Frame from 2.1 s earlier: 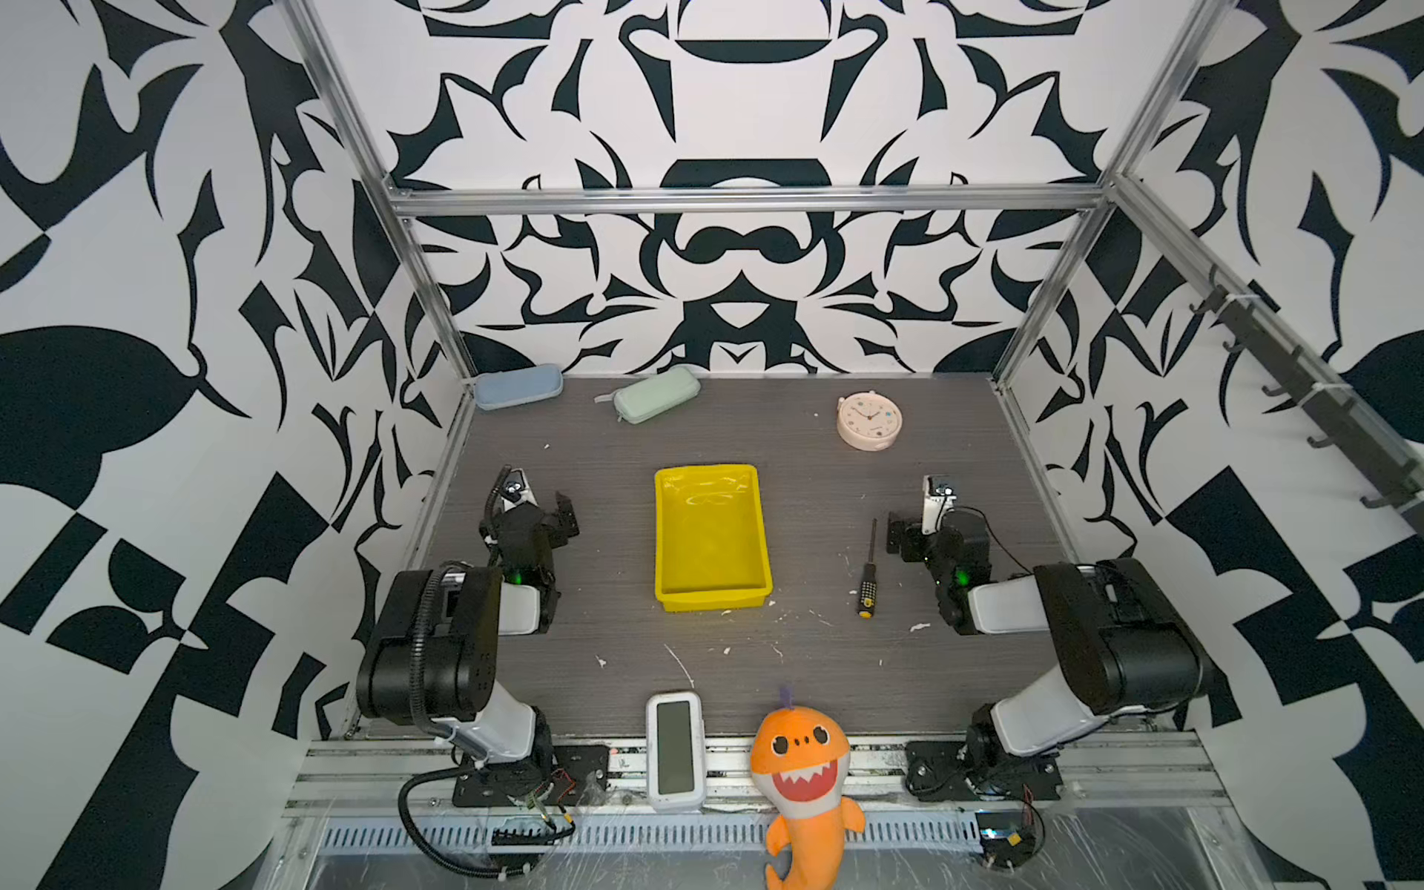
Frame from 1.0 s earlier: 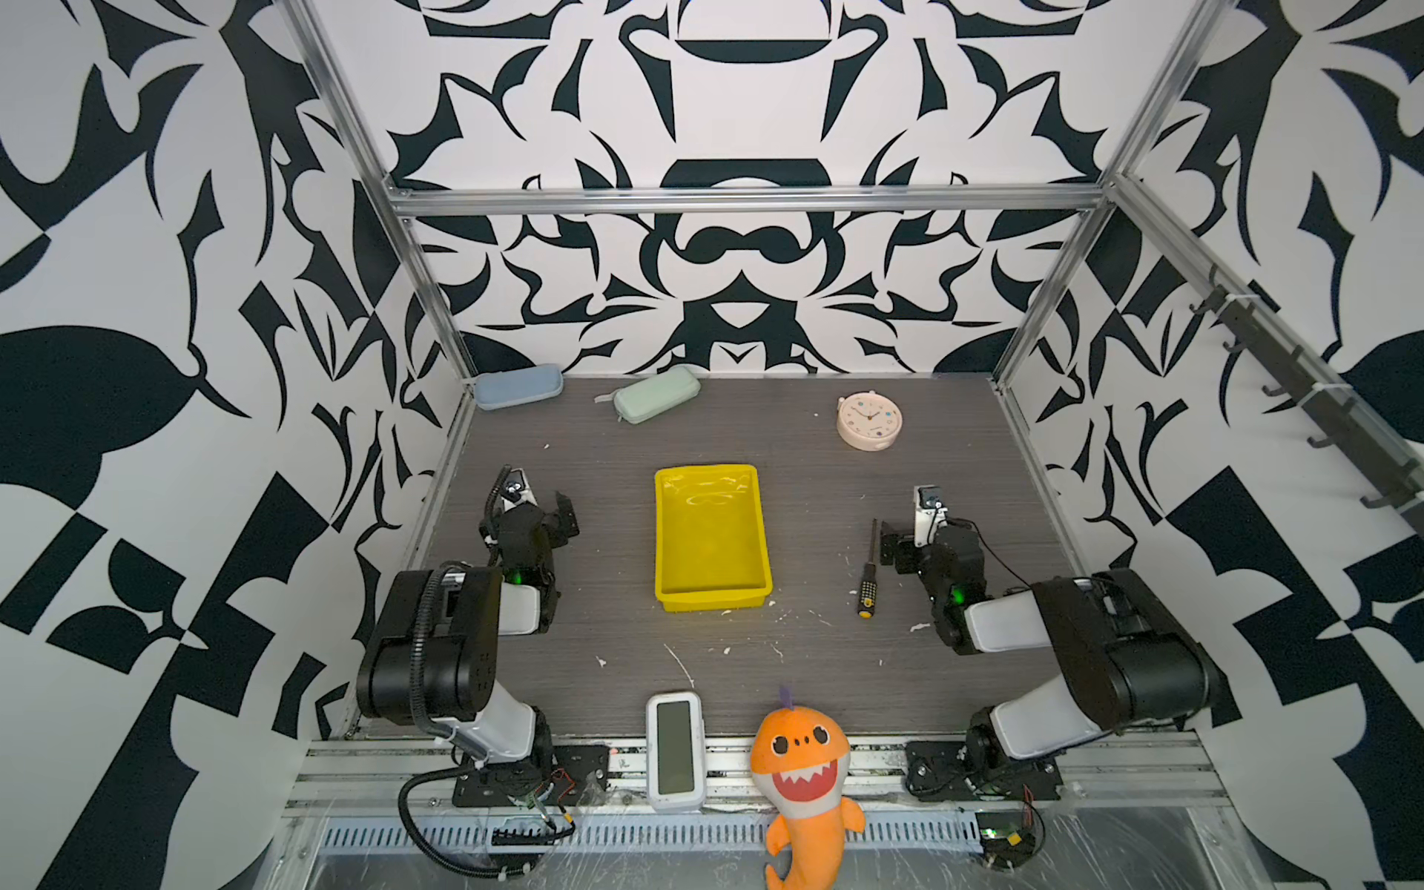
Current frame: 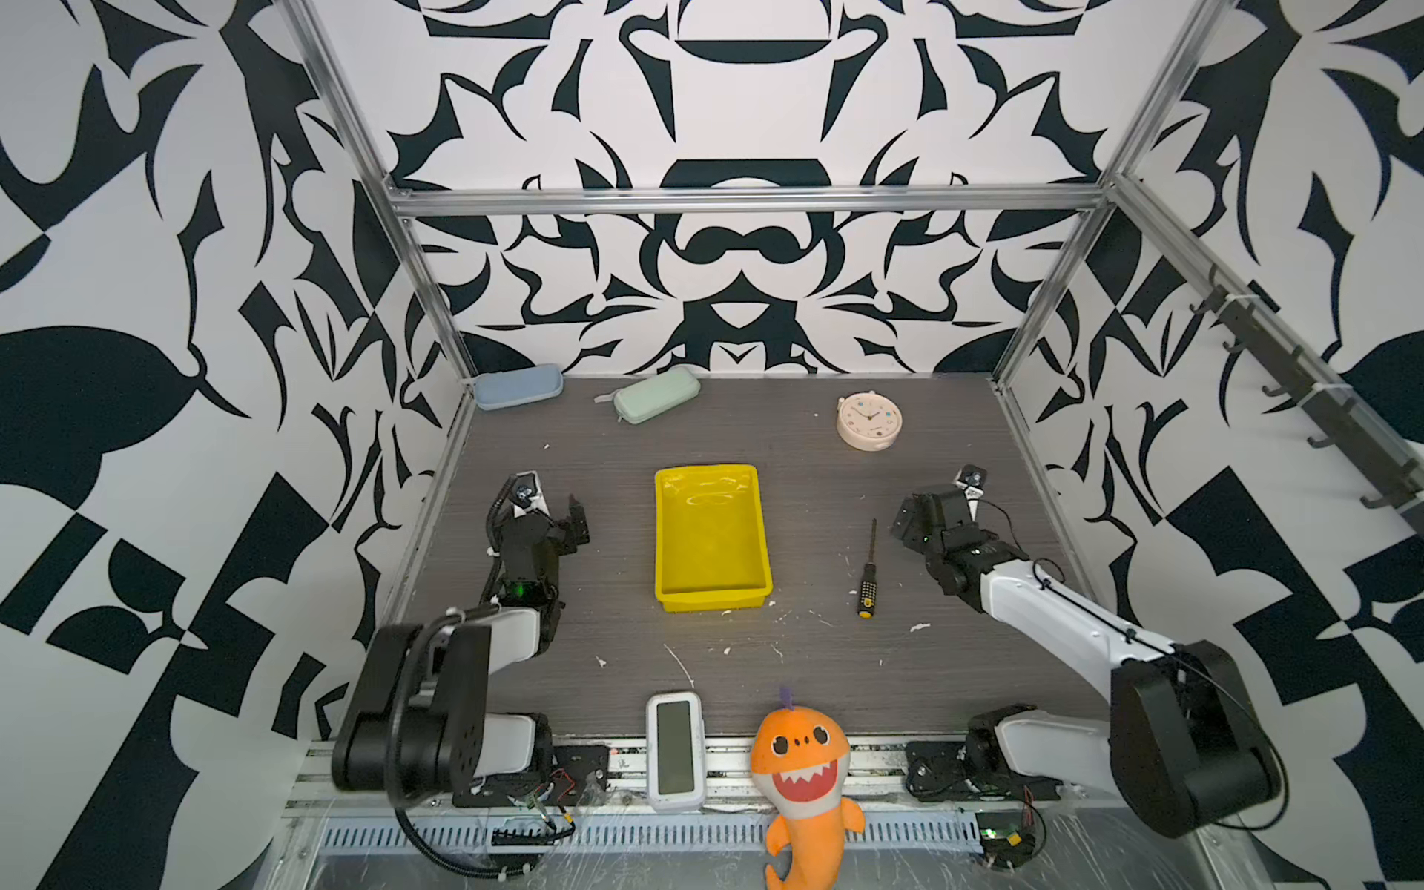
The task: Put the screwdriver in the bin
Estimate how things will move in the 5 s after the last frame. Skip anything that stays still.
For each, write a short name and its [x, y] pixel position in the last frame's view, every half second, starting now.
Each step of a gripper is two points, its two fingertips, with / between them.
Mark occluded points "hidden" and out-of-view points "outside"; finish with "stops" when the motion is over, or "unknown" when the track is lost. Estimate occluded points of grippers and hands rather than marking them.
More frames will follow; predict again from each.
black and yellow screwdriver: [868, 572] [868, 572] [868, 572] [868, 572] [868, 572] [869, 569] [866, 575] [857, 585] [800, 548] [729, 528] [714, 545]
left gripper: [514, 481]/[534, 476] [530, 587]/[550, 603] [530, 647]/[550, 663] [530, 645]/[550, 661] [533, 645]/[554, 659] stops
right gripper: [926, 541]/[943, 550] [928, 558]/[950, 570] [877, 582]/[898, 593] [863, 581]/[888, 590] [857, 579]/[880, 586] [857, 577]/[872, 584] [854, 583]/[866, 590] [846, 591]/[860, 598] [791, 553]/[805, 559] [720, 533]/[733, 537] [708, 550]/[721, 554]

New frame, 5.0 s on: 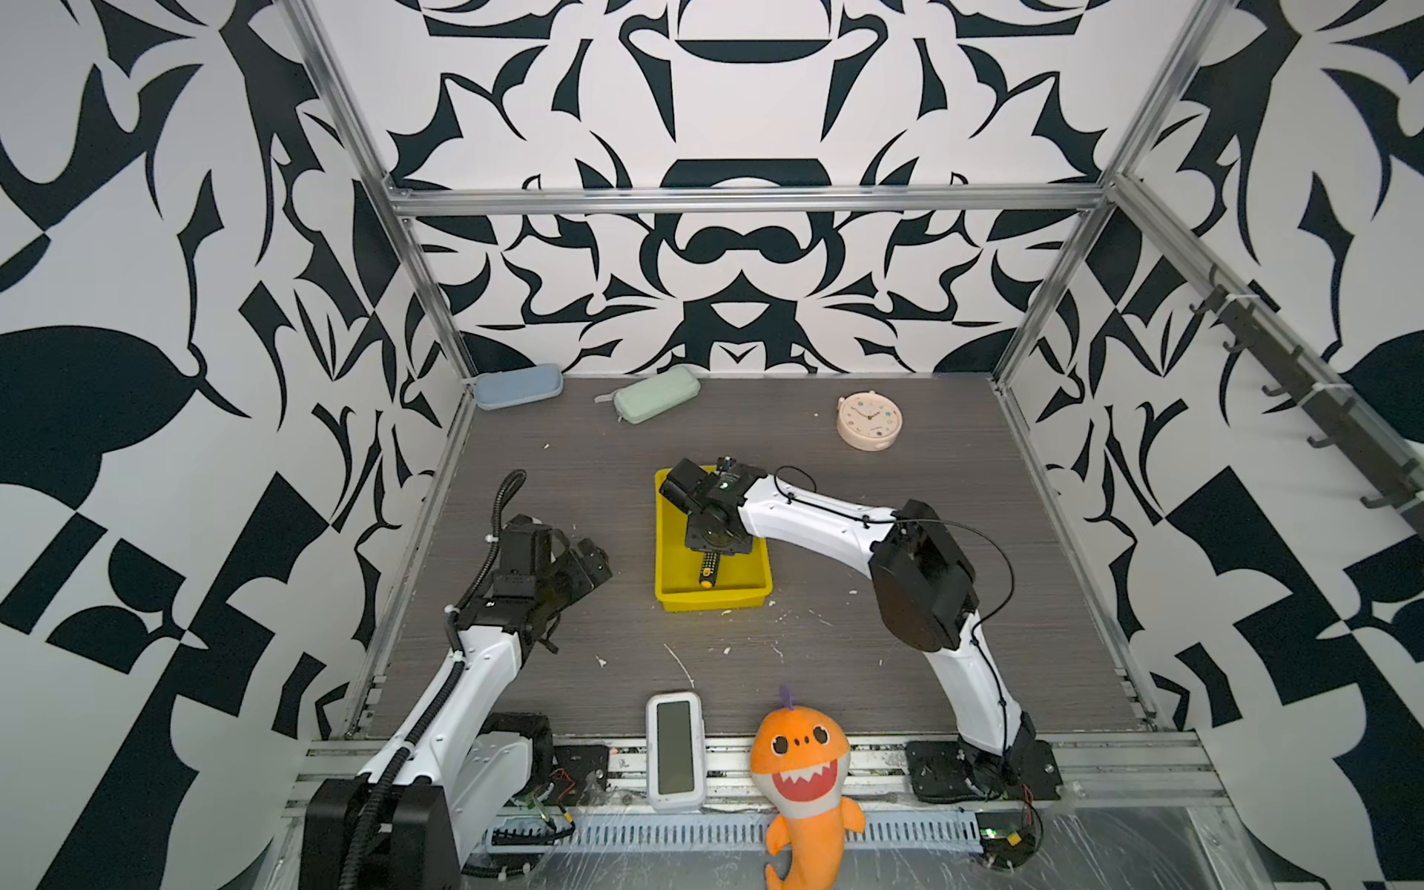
left gripper: [536, 639]/[556, 650] [536, 639]/[556, 650] [536, 639]/[556, 650] [536, 639]/[556, 650] [536, 639]/[556, 650] [536, 639]/[556, 650] [536, 636]/[556, 647] [531, 542]/[554, 548] [528, 513]/[548, 514] [515, 484]/[533, 480] [514, 478]/[534, 473]
right gripper: [708, 550]/[721, 554] [703, 554]/[728, 554] [739, 525]/[763, 530] [822, 508]/[843, 504] [877, 497]/[897, 493] [917, 487]/[937, 487] [923, 481]/[943, 481] stops

